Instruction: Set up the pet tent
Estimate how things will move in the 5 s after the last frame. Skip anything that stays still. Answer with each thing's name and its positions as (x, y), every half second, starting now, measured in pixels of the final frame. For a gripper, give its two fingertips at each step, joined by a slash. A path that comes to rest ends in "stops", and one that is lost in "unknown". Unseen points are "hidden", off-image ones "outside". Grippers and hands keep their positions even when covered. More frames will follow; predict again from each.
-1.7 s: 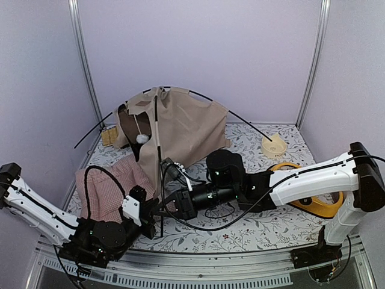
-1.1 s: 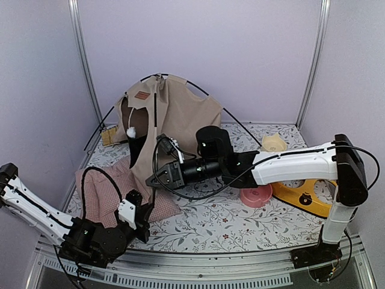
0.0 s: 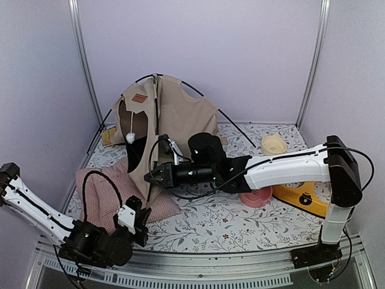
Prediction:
beige pet tent: (165, 129) (165, 129) (165, 129) (166, 130) (166, 130) (166, 130) (167, 130) (167, 131) (168, 131) (168, 131) (173, 131)

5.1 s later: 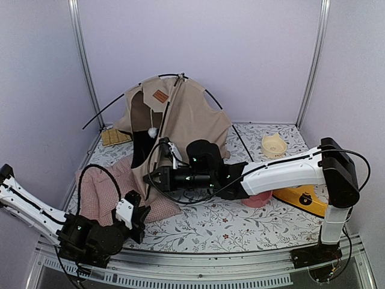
beige pet tent: (174, 131) (178, 128) (182, 125) (186, 125) (188, 132) (187, 139) (186, 140) (186, 140) (190, 134) (203, 114) (229, 125)
robot's left gripper: (150, 209)/(150, 209) (157, 205)/(157, 205) (156, 197)/(170, 206) (134, 143)/(153, 145) (123, 98)/(138, 96) (131, 87)/(145, 88) (151, 86)/(162, 92) (164, 101)/(170, 106) (169, 105)/(169, 106) (172, 84)/(172, 84) (191, 101)/(192, 101)
robot's right gripper: (146, 178)/(147, 178) (157, 174)/(158, 174) (174, 168)/(175, 168) (183, 170)/(186, 169) (182, 167)/(203, 164) (195, 141)/(217, 143) (210, 129)/(230, 131) (218, 121)/(237, 122) (218, 116)/(236, 117) (217, 108)/(235, 110) (218, 110)/(235, 111)

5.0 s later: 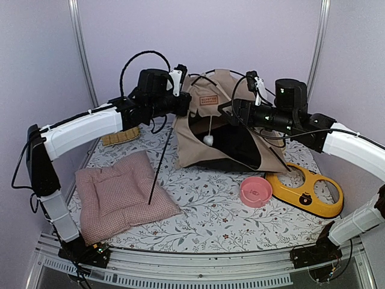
beige pet tent: (229, 125) (232, 123) (231, 121) (239, 117) (242, 115) (242, 114) (242, 114) (242, 114) (242, 115) (235, 120) (228, 123)
robot's left gripper: (189, 98)/(190, 98) (200, 103)/(201, 103) (201, 103)/(202, 103) (207, 100)/(208, 100) (210, 98)/(211, 98) (211, 96)/(212, 96) (211, 96)/(212, 96) (211, 95)/(212, 95) (210, 95)/(211, 95) (191, 99)/(205, 100) (151, 126)/(164, 129)
robot's right gripper: (218, 109)/(234, 110) (242, 101)/(264, 105) (228, 132)/(243, 130) (195, 181)/(207, 174) (186, 194)/(194, 190) (186, 196)/(191, 194) (185, 194)/(187, 193) (185, 196)/(189, 195) (186, 198)/(187, 198) (182, 189)/(183, 188) (178, 172)/(178, 172)

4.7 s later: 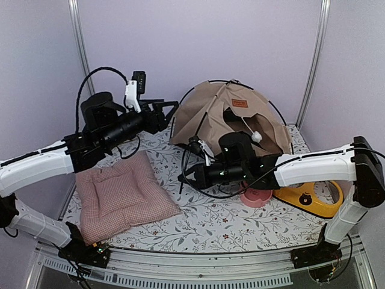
beige pet tent: (230, 123) (226, 123) (221, 122) (220, 121) (220, 120) (221, 119) (224, 119) (226, 119) (226, 117) (224, 115) (225, 113)
robot's left gripper: (164, 102)/(177, 104) (163, 144)/(173, 147) (190, 155)/(201, 163) (201, 148)/(207, 152) (200, 153)/(200, 153) (196, 159)/(196, 159) (201, 152)/(201, 153) (201, 153)/(207, 157) (202, 150)/(212, 157) (202, 145)/(212, 151) (198, 143)/(208, 148)
robot's right gripper: (179, 179)/(180, 179) (177, 173)/(178, 173) (175, 176)/(176, 176) (177, 172)/(177, 172) (187, 166)/(187, 167) (188, 167)/(188, 167) (189, 172)/(189, 172) (190, 174)/(191, 174) (184, 160)/(184, 160) (179, 152)/(179, 152) (178, 144)/(178, 145)

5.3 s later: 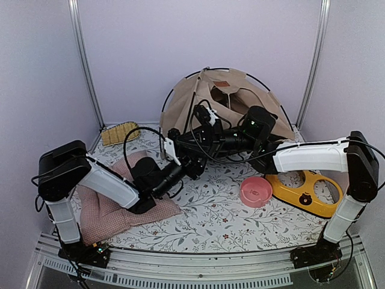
beige pet tent: (226, 113) (226, 113) (226, 111) (226, 111) (222, 110) (217, 111) (216, 111) (219, 110) (221, 111) (221, 112) (222, 114)
robot's left gripper: (198, 142)/(209, 147) (201, 132)/(213, 135) (200, 141)/(200, 141) (198, 129)/(217, 135) (208, 124)/(219, 127) (198, 138)/(198, 138) (191, 152)/(191, 152) (191, 153)/(191, 153) (193, 155)/(193, 155) (193, 155)/(194, 155) (195, 157)/(195, 157)
robot's right gripper: (178, 140)/(178, 141) (178, 138)/(178, 139) (180, 135)/(179, 136) (182, 131)/(181, 132) (182, 131)/(181, 132) (183, 133)/(182, 134) (187, 131)/(187, 132) (189, 131)/(189, 131) (191, 134)/(191, 134) (191, 135)/(192, 135) (187, 141)/(188, 141)

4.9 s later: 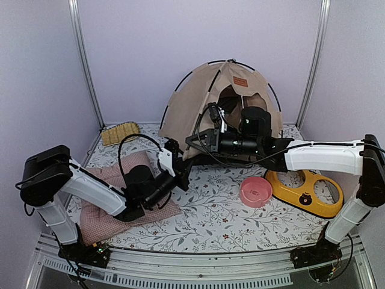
beige pet tent: (221, 114) (222, 115) (218, 119) (212, 132) (209, 141) (209, 141) (209, 141) (204, 132) (186, 114) (182, 127) (183, 154)
robot's left gripper: (195, 157)/(195, 157) (193, 158)/(194, 159) (178, 159)/(185, 164) (153, 144)/(167, 148) (164, 129)/(179, 132) (174, 112)/(189, 115) (187, 104)/(196, 107) (186, 95)/(186, 95) (160, 65)/(160, 66) (150, 73)/(150, 74) (145, 89)/(145, 90)
robot's right gripper: (188, 140)/(188, 141) (187, 143)/(188, 143) (180, 150)/(180, 150) (176, 156)/(189, 154) (196, 133)/(212, 131) (221, 120)/(240, 120) (230, 118)/(250, 117) (233, 114)/(254, 113) (249, 83)/(271, 85) (257, 86)/(278, 83) (249, 119)/(264, 106)

